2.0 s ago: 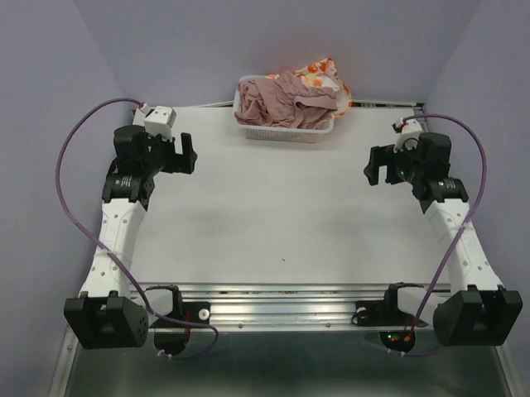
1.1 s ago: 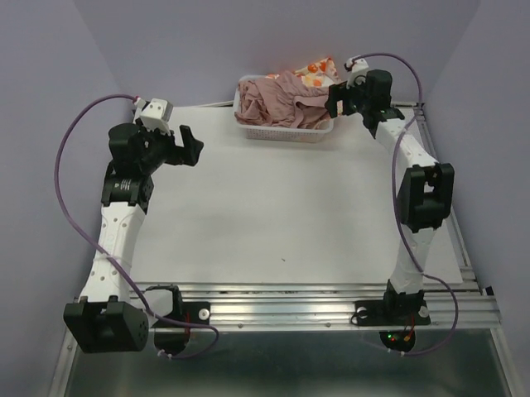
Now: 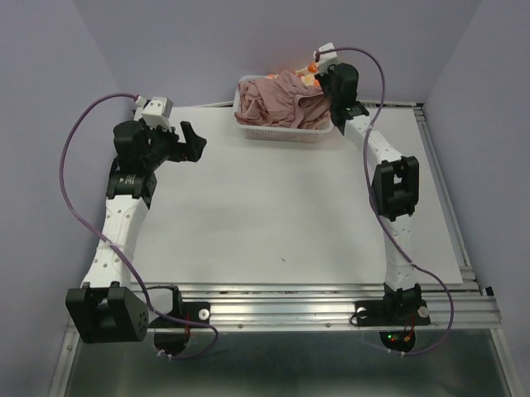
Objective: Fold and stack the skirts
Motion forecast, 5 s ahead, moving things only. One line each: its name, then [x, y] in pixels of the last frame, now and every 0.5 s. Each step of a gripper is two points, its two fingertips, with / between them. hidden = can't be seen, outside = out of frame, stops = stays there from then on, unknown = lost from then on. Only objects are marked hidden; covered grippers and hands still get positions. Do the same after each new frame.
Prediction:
pink ruffled skirt: [284, 103] [284, 103] [284, 103] [284, 103] [284, 102] [287, 94] [292, 94] [292, 173] [282, 222] [278, 237] [278, 237]
robot's left gripper: [179, 136]/[205, 139] [183, 137]/[208, 143] [186, 137]/[211, 144] [187, 137]/[211, 143] [186, 137]/[210, 142] [183, 136]/[207, 140] [177, 130]/[203, 136] [177, 133]/[204, 146] [177, 159]/[197, 168] [183, 173]/[198, 190] [219, 189]/[221, 210]
robot's right gripper: [331, 73]/[331, 73] [306, 81]/[327, 63] [317, 103]/[332, 90] [323, 91]/[332, 84] [328, 89]/[328, 89] [321, 55]/[321, 55] outside [291, 86]/[291, 86] [234, 216]/[238, 195] [251, 184]/[263, 156] [307, 225]/[313, 205]

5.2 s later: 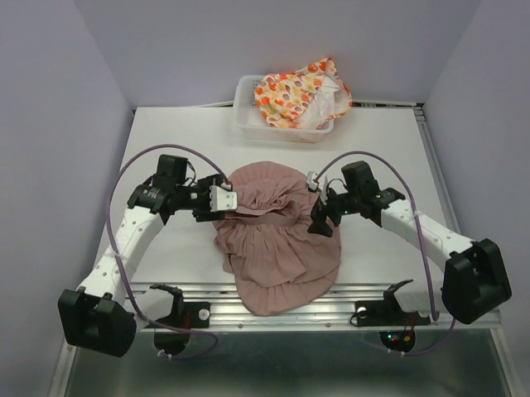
pink ruffled skirt: [278, 237] [278, 237] [278, 237] [278, 236] [277, 233] [278, 152] [283, 170] [281, 187] [268, 145] [270, 180] [270, 205]
robot's left gripper: [224, 191]/[225, 212] [227, 199]/[224, 222] [227, 205]/[224, 223] [229, 214]/[227, 221] [224, 191]/[224, 191] [231, 93]/[231, 93] [240, 174]/[240, 174] [239, 189]/[239, 189] [224, 111]/[224, 111] [230, 204]/[231, 234] [240, 181]/[247, 196]
robot's right gripper: [306, 230]/[312, 209] [298, 225]/[302, 205] [293, 224]/[294, 202] [289, 217]/[289, 206] [298, 191]/[298, 191] [316, 90]/[316, 90] [318, 170]/[318, 170] [315, 183]/[315, 183] [308, 109]/[308, 109] [339, 237]/[333, 208] [305, 182]/[310, 168]

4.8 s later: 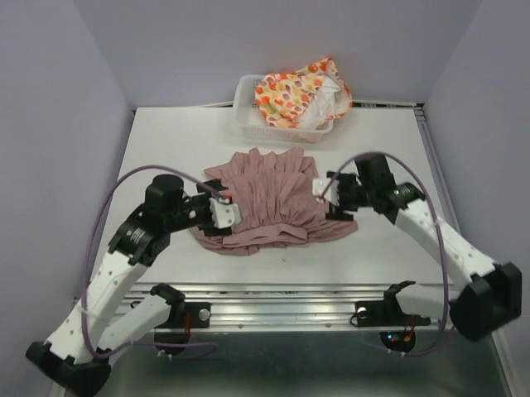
pink ruffled skirt: [270, 205] [269, 205] [275, 200] [284, 191] [287, 189] [287, 189] [287, 189] [288, 189] [287, 194] stops
robot's left gripper: [229, 190]/[235, 216] [242, 183]/[248, 189] [233, 185]/[238, 187] [224, 174]/[236, 178] [220, 172]/[222, 186] [218, 181]/[219, 195] [220, 182]/[219, 198] [226, 196]/[225, 202] [218, 199]/[218, 199] [214, 208]/[214, 208] [229, 158]/[229, 158]
robot's right gripper: [329, 213]/[330, 188] [298, 207]/[304, 198] [311, 211]/[316, 200] [324, 184]/[330, 165] [292, 230]/[293, 209] [293, 244]/[295, 224] [291, 240]/[291, 237] [294, 237]/[294, 237] [303, 226]/[303, 226] [312, 234]/[312, 234] [339, 200]/[339, 200]

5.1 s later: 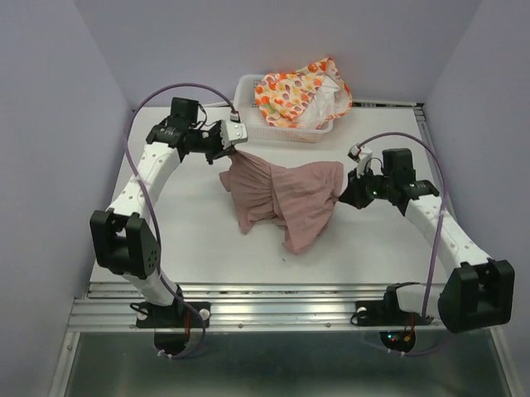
pink ruffled skirt: [285, 197] [285, 192] [283, 187] [280, 183] [276, 183] [278, 190] [277, 199] stops
robot's left gripper: [235, 151]/[235, 151] [254, 148]/[254, 148] [252, 149]/[252, 149] [250, 153]/[250, 153] [231, 136]/[239, 143] [228, 132]/[242, 143] [251, 178]/[260, 187] [261, 205]/[267, 216] [271, 213]/[276, 217] [267, 218]/[275, 221] [274, 217]/[278, 218]
robot's right gripper: [339, 199]/[339, 199] [335, 208]/[335, 208] [332, 195]/[332, 195] [325, 184]/[325, 184] [322, 191]/[322, 191] [321, 211]/[321, 211] [313, 226]/[321, 225] [315, 225]/[325, 223] [314, 226]/[321, 224] stops

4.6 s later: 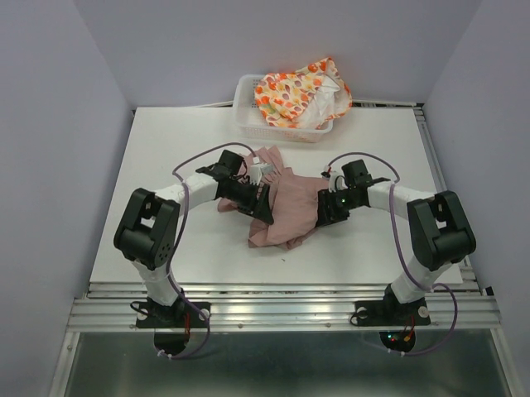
robot's left gripper: [266, 219]/[274, 222] [275, 217]/[279, 218] [278, 207]/[278, 207] [266, 216]/[274, 217] [273, 215]/[281, 216] [274, 218]/[278, 218] [277, 178]/[277, 178] [269, 165]/[269, 166] [248, 130]/[263, 147] [294, 225]/[297, 249] [302, 227]/[308, 247]
robot's right gripper: [313, 226]/[321, 225] [313, 226]/[321, 225] [313, 225]/[321, 224] [313, 226]/[321, 225] [313, 226]/[321, 224] [313, 226]/[321, 224] [313, 226]/[321, 224] [314, 228]/[319, 228] [312, 220]/[322, 220] [312, 213]/[320, 216] [312, 211]/[317, 214]

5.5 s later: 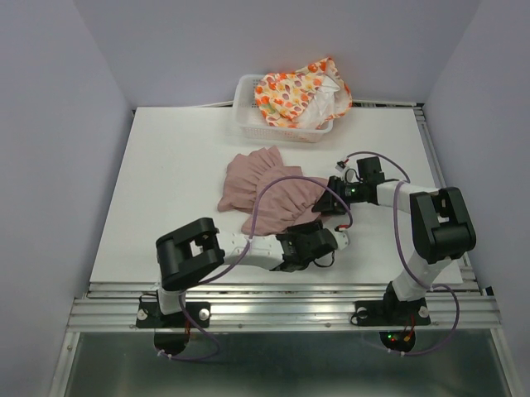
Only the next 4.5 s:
pink ruffled skirt: [274, 196] [277, 198] [287, 212] [295, 229] [296, 235] [294, 238] [293, 240] [290, 243] [284, 240] [282, 234]
robot's left gripper: [299, 226]/[303, 238] [300, 231]/[300, 231] [312, 238]/[312, 238] [301, 266]/[301, 266] [298, 257]/[298, 257] [293, 221]/[293, 221] [293, 230]/[293, 230] [290, 230]/[290, 230] [282, 208]/[282, 208] [283, 199]/[283, 199]
robot's right gripper: [312, 209]/[317, 212] [317, 203]/[324, 208] [319, 161]/[327, 162] [283, 188]/[288, 186] [283, 213]/[287, 211] [287, 225]/[289, 223] [283, 193]/[288, 187] [284, 206]/[284, 205] [285, 215]/[286, 215] [285, 214]/[285, 214]

